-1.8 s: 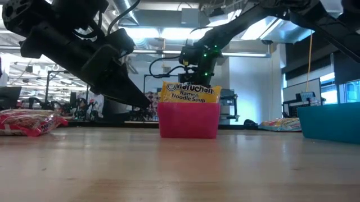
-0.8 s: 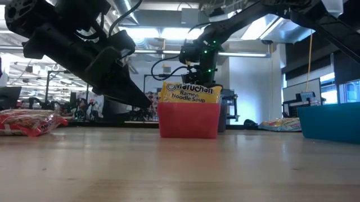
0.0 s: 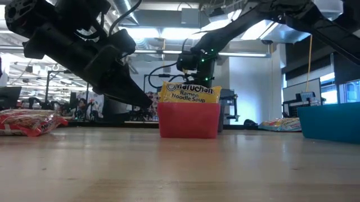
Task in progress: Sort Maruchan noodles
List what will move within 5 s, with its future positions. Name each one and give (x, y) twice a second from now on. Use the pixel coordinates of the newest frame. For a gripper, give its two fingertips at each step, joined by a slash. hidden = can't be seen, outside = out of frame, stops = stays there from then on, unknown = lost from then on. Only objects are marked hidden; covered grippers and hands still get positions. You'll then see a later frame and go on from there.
light blue ramen packet: hidden hidden hidden hidden hidden hidden hidden hidden (357, 143) (351, 145) (294, 139)
robot's left gripper: (149, 106)/(152, 104) (149, 107)/(151, 105) (150, 107)/(151, 105) (151, 101)/(152, 98) (152, 90)/(152, 83) (156, 77)/(156, 68) (141, 68)/(136, 53) (140, 72)/(133, 54) (141, 70)/(135, 52) (143, 67)/(137, 48) (151, 57)/(146, 36)
robot's right gripper: (199, 116)/(198, 115) (197, 101)/(194, 98) (192, 104)/(191, 100) (197, 73)/(197, 71) (231, 64)/(230, 63) (322, 43)/(309, 51) outside outside outside outside (230, 100)/(228, 100)

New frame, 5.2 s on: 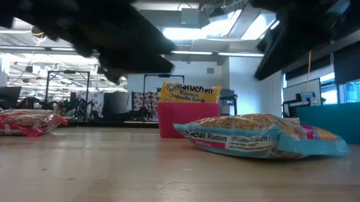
light blue ramen packet: (263, 136) (263, 136) (272, 135) (273, 134) (270, 134) (260, 108) (223, 41) (202, 45) (198, 85) (200, 93) hidden
robot's left gripper: (172, 66)/(173, 49) (227, 94)/(239, 89) (223, 140)/(234, 140) (222, 143)/(233, 143) (222, 142)/(233, 143) (175, 110)/(173, 108) (131, 74)/(121, 62) (147, 84)/(145, 79) (150, 88)/(149, 83) (152, 88)/(152, 83) (152, 87)/(152, 82)
robot's right gripper: (258, 76)/(256, 77) (291, 103)/(287, 114) (282, 107)/(281, 134) (269, 111)/(272, 140) (246, 111)/(249, 143) (252, 98)/(249, 109) (212, 31)/(210, 38) (195, 47)/(196, 47) (197, 90)/(196, 89) (199, 100)/(198, 100) (201, 116)/(200, 115)

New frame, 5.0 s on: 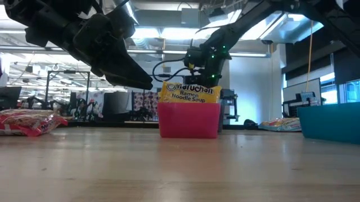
light blue ramen packet: (283, 125) (283, 125) (283, 125) (283, 125) (283, 125) (283, 125) (283, 125) (283, 125) (270, 125) (261, 126) (268, 128)
robot's left gripper: (152, 87)/(152, 82) (152, 87)/(152, 82) (152, 87)/(152, 82) (152, 87)/(151, 82) (140, 86)/(140, 79) (141, 86)/(142, 80) (143, 84)/(143, 78) (143, 84)/(143, 78) (143, 84)/(143, 78) (143, 84)/(143, 77) (139, 79)/(137, 70)
robot's right gripper: (201, 116)/(200, 115) (197, 116)/(195, 114) (196, 107)/(195, 102) (197, 104)/(195, 99) (217, 64)/(217, 64) (257, 73)/(261, 69) (273, 104)/(273, 104) (280, 116)/(280, 116) (265, 121)/(265, 121) (251, 122)/(251, 122) (265, 123)/(265, 123)

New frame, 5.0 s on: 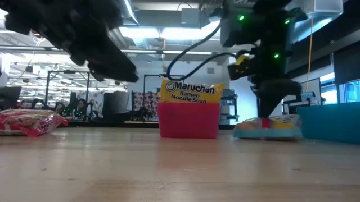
light blue ramen packet: (268, 128) (289, 131) (264, 137) (258, 138) (257, 137) (256, 137) (250, 137) (236, 136) (231, 130) (217, 119) (206, 84)
robot's left gripper: (139, 79)/(137, 70) (121, 52)/(115, 36) (126, 71)/(118, 54) (177, 76)/(174, 60) (214, 116)/(223, 111) (208, 125)/(216, 122) (209, 124)/(217, 121) (173, 95)/(174, 88) (176, 143)/(179, 146) (177, 139)/(179, 141) (114, 103)/(97, 101)
robot's right gripper: (265, 123)/(265, 123) (272, 122)/(272, 122) (231, 118)/(231, 118) (243, 44)/(243, 44) (291, 89)/(289, 98) (272, 106)/(279, 145) (231, 108)/(243, 152) (227, 115)/(232, 141) (216, 107)/(221, 131) (206, 102)/(209, 119) (206, 67)/(205, 74)

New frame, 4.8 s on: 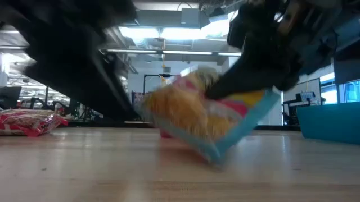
light blue ramen packet: (208, 112) (204, 41) (207, 48) (205, 77) hidden hidden hidden hidden hidden hidden hidden
robot's left gripper: (137, 118)/(129, 118) (121, 84)/(105, 73) (147, 87)/(142, 80) (156, 92)/(153, 86) (156, 92)/(153, 86) (156, 92)/(153, 86) (155, 92)/(151, 86) (155, 91)/(152, 84) (155, 70)/(149, 58) (151, 58)/(144, 43) (147, 50)/(138, 33)
robot's right gripper: (208, 96)/(208, 103) (203, 37)/(203, 41) (208, 46)/(208, 45) (206, 79)/(205, 78) (205, 99)/(203, 97) (205, 111)/(203, 109) (202, 103)/(199, 98) (206, 81)/(203, 77) (316, 28)/(298, 42) outside outside

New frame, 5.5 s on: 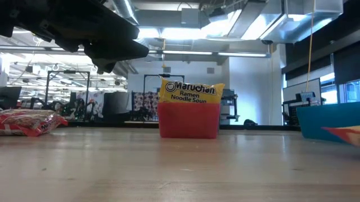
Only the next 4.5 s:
red beef ramen packet: (357, 136) (309, 137) (243, 130) (241, 130) (242, 130) (242, 130) (243, 130) (243, 128) (243, 127) (245, 126)
robot's left gripper: (148, 51)/(139, 34) (155, 36)/(147, 16) (208, 91)/(212, 79) (202, 123)/(211, 120) (184, 132)/(194, 132) (203, 84)/(213, 76) (207, 126)/(218, 125) (204, 134)/(215, 134) stops
robot's right gripper: outside outside/(337, 136) (257, 115)/(251, 118) (263, 113)/(259, 108) (295, 95)/(277, 105) (243, 72)/(241, 79) (236, 99)/(237, 110) (235, 110)/(238, 129) (233, 115)/(239, 142) (233, 119)/(235, 133)

